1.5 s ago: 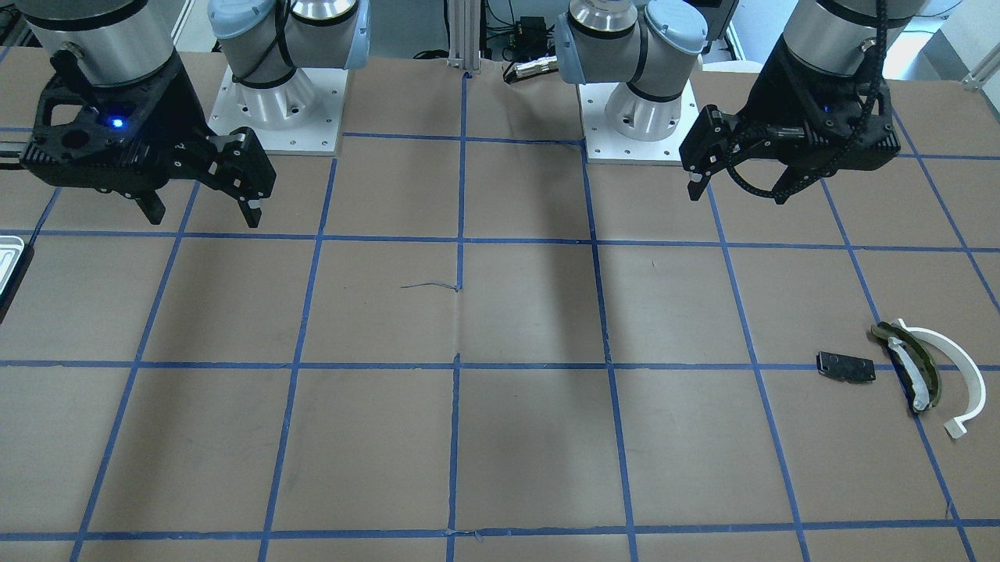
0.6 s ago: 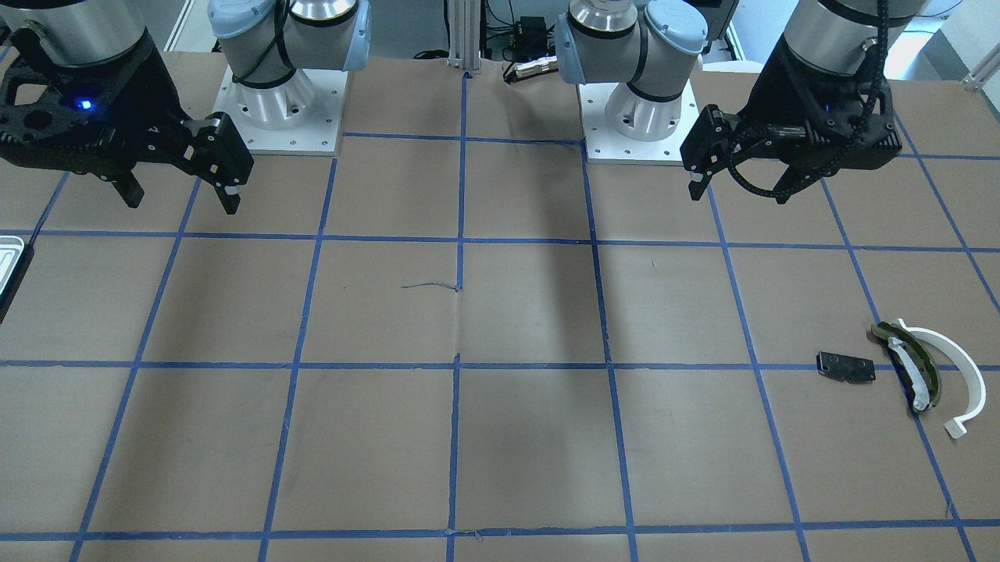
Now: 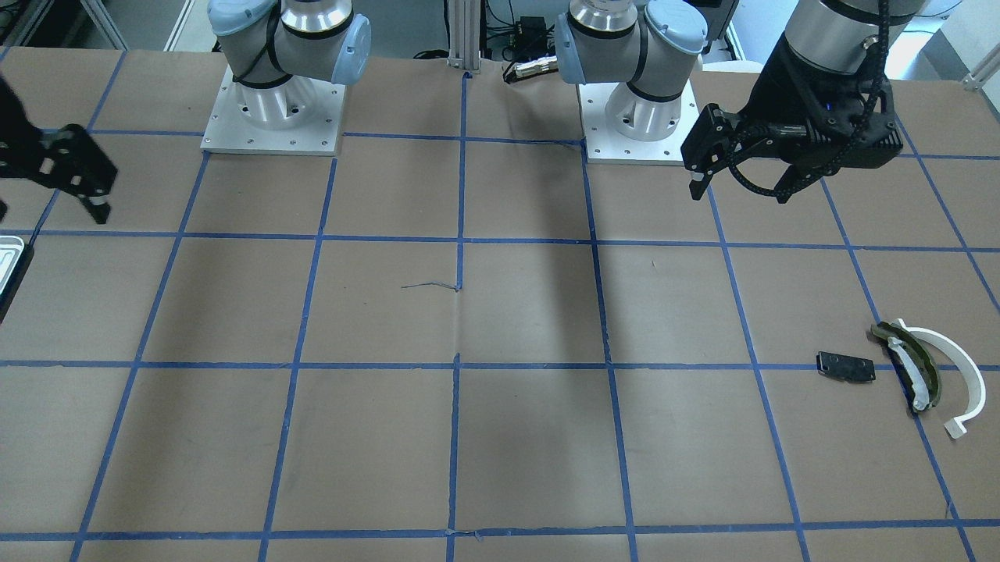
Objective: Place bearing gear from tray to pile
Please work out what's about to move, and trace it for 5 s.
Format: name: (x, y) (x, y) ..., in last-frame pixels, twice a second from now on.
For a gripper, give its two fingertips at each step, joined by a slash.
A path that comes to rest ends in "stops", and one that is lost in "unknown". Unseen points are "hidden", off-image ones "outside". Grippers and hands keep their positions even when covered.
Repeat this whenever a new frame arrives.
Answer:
robot's right gripper: (106, 216)/(10, 215) outside outside outside outside outside outside outside outside outside outside

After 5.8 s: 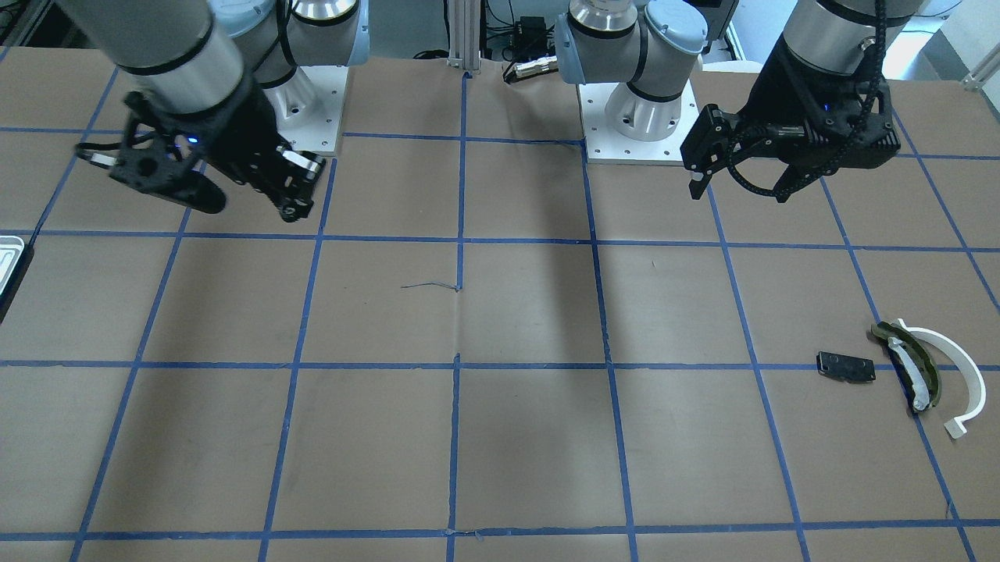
small black bearing gear: (289, 211) hidden hidden (500, 343) (500, 343) (500, 343) hidden hidden hidden hidden hidden
robot's left gripper: (773, 199)/(696, 195) (773, 199)/(696, 196) (773, 199)/(696, 195) (773, 199)/(696, 195) (770, 202)/(693, 199) (656, 257)/(586, 256) (563, 321)/(499, 320) (524, 325)/(468, 329) (526, 334)/(472, 336) (526, 342)/(477, 344) (518, 347)/(497, 348)
robot's right gripper: (309, 210)/(292, 205) (450, 249)/(434, 244) (475, 274)/(460, 269) (483, 280)/(450, 269) (422, 268)/(357, 251) (215, 248)/(138, 243) (30, 250)/outside outside outside outside outside

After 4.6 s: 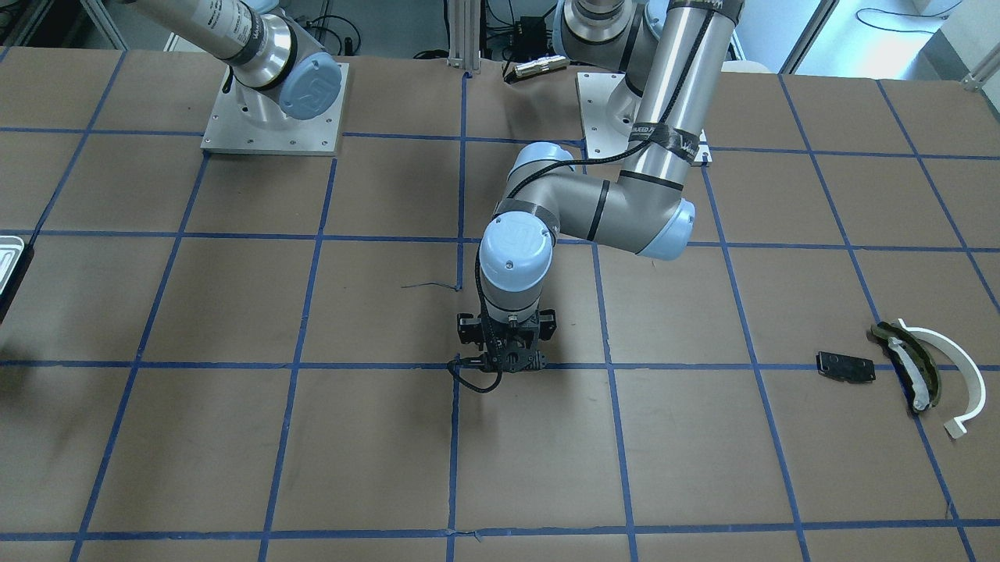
small black bearing gear: hidden hidden hidden hidden hidden hidden hidden (31, 278) (153, 268) (270, 276) (388, 284)
robot's left gripper: (527, 343)/(479, 345) (516, 347)/(498, 348) (565, 353)/(549, 352) (752, 345)/(736, 341) (865, 334)/(850, 328) (857, 333)/(842, 329) (875, 334)/(833, 321) (885, 341)/(824, 328) (801, 356)/(740, 351) (694, 343)/(633, 344) (670, 335)/(611, 336)
robot's right gripper: outside outside outside outside outside outside outside (11, 273)/outside (173, 253)/(155, 264) (335, 255)/(317, 261) (416, 275)/(399, 280)

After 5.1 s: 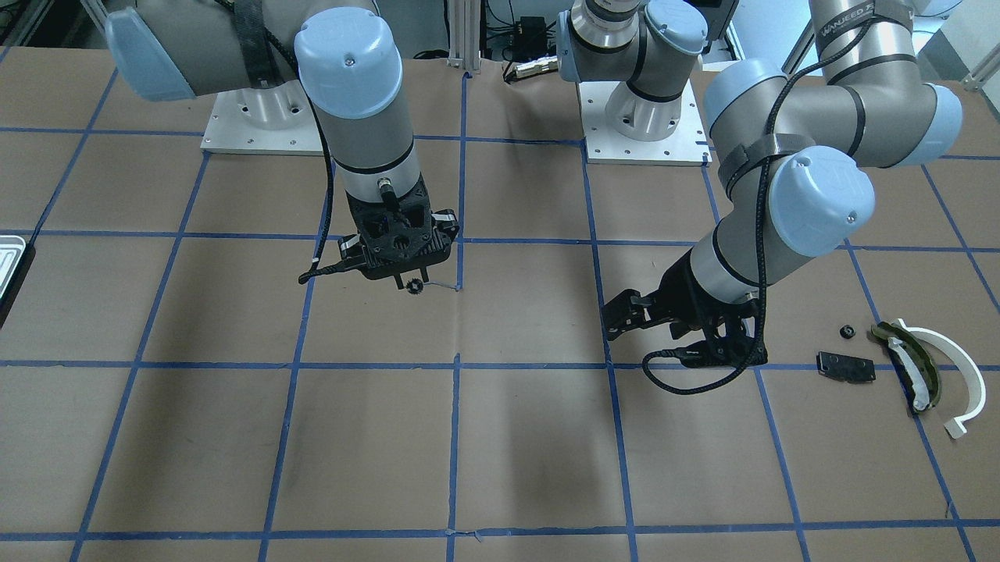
small black bearing gear: (414, 286) (425, 299) (435, 313) hidden hidden hidden hidden hidden hidden hidden hidden
robot's left gripper: (669, 333)/(610, 334) (663, 327)/(606, 328) (588, 313)/(531, 317) (507, 319)/(452, 323) (480, 316)/(429, 320) (472, 317)/(434, 320) (469, 318)/(431, 320) (455, 320)/(439, 321) (489, 329)/(475, 329) (666, 332)/(651, 330) (807, 315)/(792, 311)
robot's right gripper: (419, 277)/(402, 281) (442, 268)/(378, 285) (376, 263)/(302, 285) (248, 233)/(163, 247) (247, 215)/(176, 217) (249, 215)/(165, 210) (252, 209)/(169, 200) (255, 209)/(173, 200) stops

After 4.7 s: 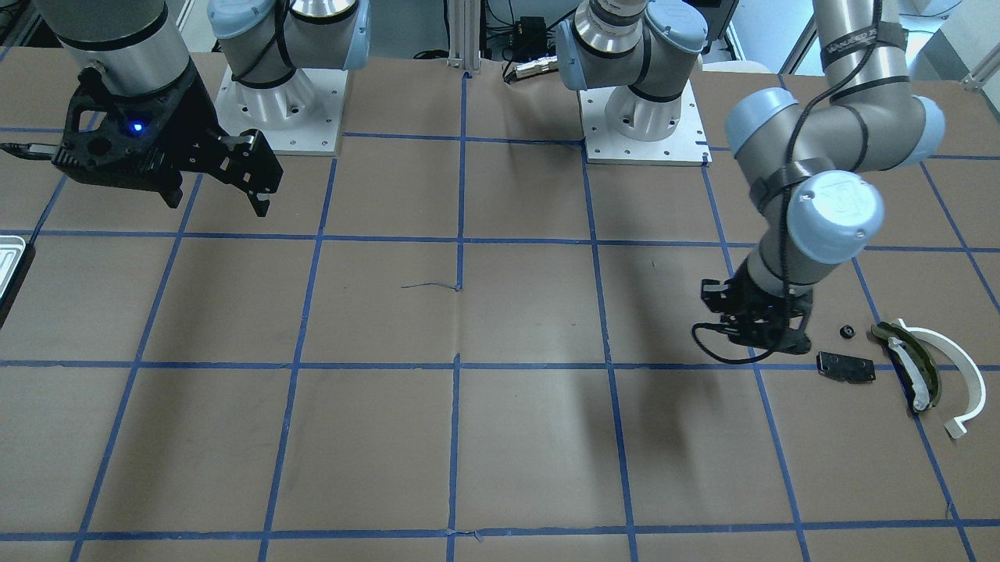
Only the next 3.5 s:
robot's left gripper: (738, 322)/(722, 319) (821, 315)/(807, 311) (819, 326)/(806, 321) (834, 325)/(821, 321) (840, 331)/(826, 327) (869, 337)/(830, 326) (866, 314)/(802, 302) (807, 247)/(733, 245)

